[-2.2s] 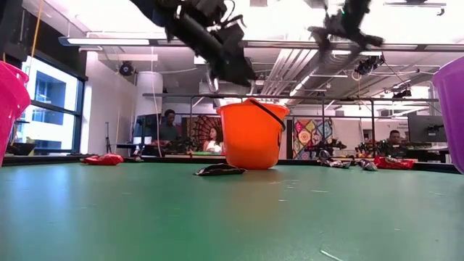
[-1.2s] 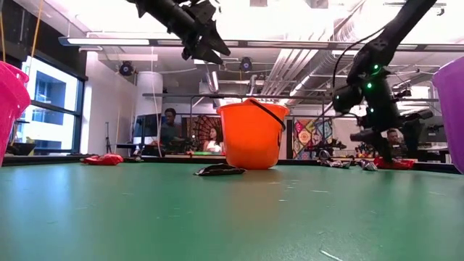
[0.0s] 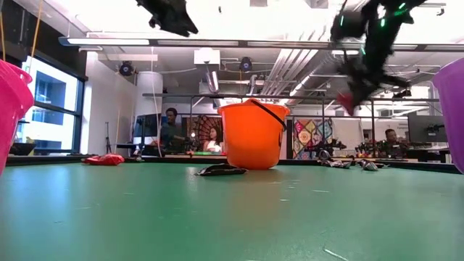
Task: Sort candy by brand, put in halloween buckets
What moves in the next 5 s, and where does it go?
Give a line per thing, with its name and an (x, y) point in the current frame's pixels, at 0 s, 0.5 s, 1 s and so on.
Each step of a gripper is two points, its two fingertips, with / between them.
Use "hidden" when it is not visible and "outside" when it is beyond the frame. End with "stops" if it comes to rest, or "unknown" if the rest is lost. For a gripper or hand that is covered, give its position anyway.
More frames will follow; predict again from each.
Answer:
red candy packet: (103, 159) (103, 159) (103, 159) (103, 159) (102, 159) (115, 133) (184, 94) (236, 78) hidden hidden hidden
robot's left gripper: (190, 37)/(198, 34) (173, 49)/(181, 46) (154, 63)/(161, 62) (110, 136)/(114, 138) (112, 162)/(112, 166) (123, 139)/(123, 140) (197, 82)/(197, 81) (244, 76)/(246, 74) (229, 76)/(236, 63) (203, 118)/(201, 111) (222, 164)/(229, 159)
robot's right gripper: (356, 114)/(356, 114) (265, 82)/(266, 83) (238, 66)/(250, 80) (238, 49)/(250, 65) (240, 54)/(253, 69) (242, 57)/(256, 71) (242, 57)/(256, 71) (243, 39)/(256, 55) (248, 42)/(260, 56) (250, 46)/(263, 60) (255, 53)/(269, 65)

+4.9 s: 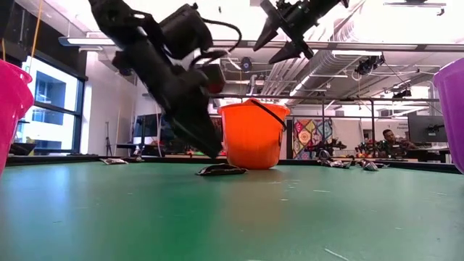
dark brown candy packet: (220, 170) (219, 170) (241, 70) hidden hidden hidden hidden hidden hidden hidden hidden
brown and silver candy bar: (368, 165) (368, 165) (368, 165) (368, 165) (368, 165) (368, 165) (368, 165) (368, 165) (373, 163) (353, 97) hidden
robot's left gripper: (219, 157)/(224, 151) (216, 177)/(220, 178) (239, 73)/(239, 73) (360, 14)/(360, 14) outside (433, 40)/(453, 30) (273, 76)/(280, 71) (206, 41)/(212, 33) (191, 39)/(198, 33) (173, 1)/outside (186, 28)/(192, 25)
robot's right gripper: (254, 51)/(268, 63) (258, 56)/(271, 66) (286, 16)/(297, 30) (300, 9)/(312, 22) (302, 12)/(313, 26) (304, 17)/(316, 29) (354, 87)/(376, 87) (349, 152)/(373, 154) (362, 171)/(375, 170) (357, 106)/(358, 106) outside

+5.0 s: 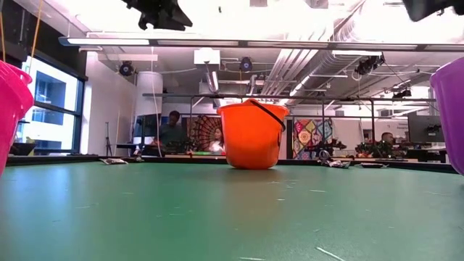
brown and silver candy bar: (114, 161) (114, 161) (114, 161) (114, 161) (114, 161) (114, 161) (127, 149) (203, 91) (278, 33) (395, 14) (455, 23)
robot's left gripper: (186, 28)/(192, 25) (184, 31)/(191, 28) (184, 32)/(190, 29) (150, 99)/(157, 98) (110, 145)/(119, 147) (110, 159)/(121, 159) (110, 162)/(111, 163) (162, 95)/(162, 95) (261, 16)/(261, 16) outside outside
robot's right gripper: outside outside outside (336, 7)/(352, 31) (287, 54)/(301, 73) (276, 58)/(288, 78) (276, 57)/(288, 77) outside/(280, 3) outside outside outside

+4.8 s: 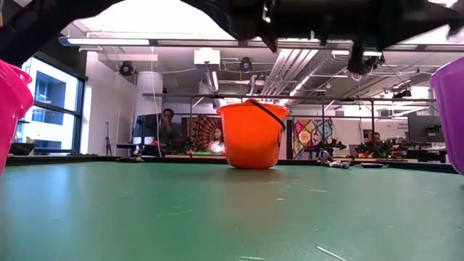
brown and silver candy bar: (339, 165) (339, 165) (339, 165) (339, 165) (339, 165) (344, 142) (337, 140) (320, 164) (317, 169) (331, 149) hidden
robot's left gripper: (459, 11)/(459, 11) (393, 63)/(408, 46) (253, 89)/(258, 76) (225, 84)/(233, 72) (219, 90)/(228, 78) (205, 62)/(210, 48) (191, 57)/(196, 46) (193, 67)/(198, 57) stops
robot's right gripper: outside outside (297, 22)/(307, 38) (330, 128)/(347, 131) (332, 168)/(348, 165) (348, 160)/(349, 160) (364, 50)/(364, 50) (339, 58)/(339, 58) (321, 152)/(334, 158) (324, 179)/(332, 179) (371, 45)/(372, 47)

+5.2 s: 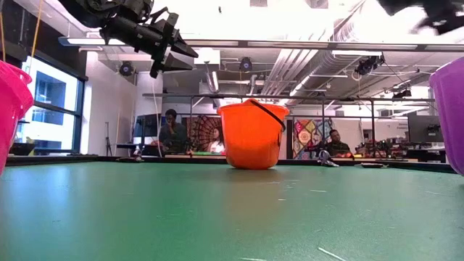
dark brown candy packet: (130, 159) (130, 159) (130, 159) (130, 159) (130, 159) (131, 159) (133, 159) (161, 147) (181, 163) (181, 163) (179, 150)
robot's left gripper: (193, 68)/(198, 57) (192, 72)/(197, 61) (188, 71)/(195, 61) (133, 123)/(141, 125) (135, 150)/(141, 153) (133, 159)/(138, 164) (137, 155)/(137, 155) (165, 100)/(165, 100) (184, 88)/(184, 87) (179, 137)/(185, 135) (172, 168)/(182, 168)
robot's right gripper: (446, 13)/(448, 16) outside (313, 9)/(319, 34) (281, 77)/(289, 90) (278, 89)/(285, 102) (276, 91)/(285, 104) (276, 93)/(285, 105) (265, 64)/(272, 79) (261, 37)/(267, 53) (262, 43)/(269, 58) (263, 45)/(270, 60)

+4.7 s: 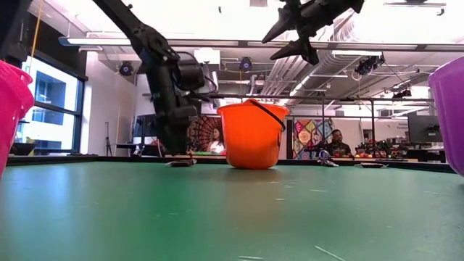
dark brown candy packet: (181, 163) (178, 142) (175, 120) (209, 75) (256, 50) hidden hidden hidden hidden hidden hidden
robot's left gripper: (175, 155)/(183, 154) (172, 169)/(180, 169) (166, 146)/(166, 145) (178, 79)/(178, 79) (316, 37)/(316, 37) (438, 11)/(438, 11) (445, 52)/(455, 45) (359, 66)/(374, 53) (247, 83)/(254, 72) (209, 67)/(214, 58) (203, 72)/(207, 65)
robot's right gripper: (262, 44)/(270, 59) (263, 45)/(271, 60) (263, 49)/(272, 63) (259, 5)/(264, 22) outside/(280, 4) outside/(283, 12) outside/(283, 13) (283, 9)/(290, 22) (316, 93)/(329, 98) (313, 146)/(328, 145) (320, 161)/(334, 158)

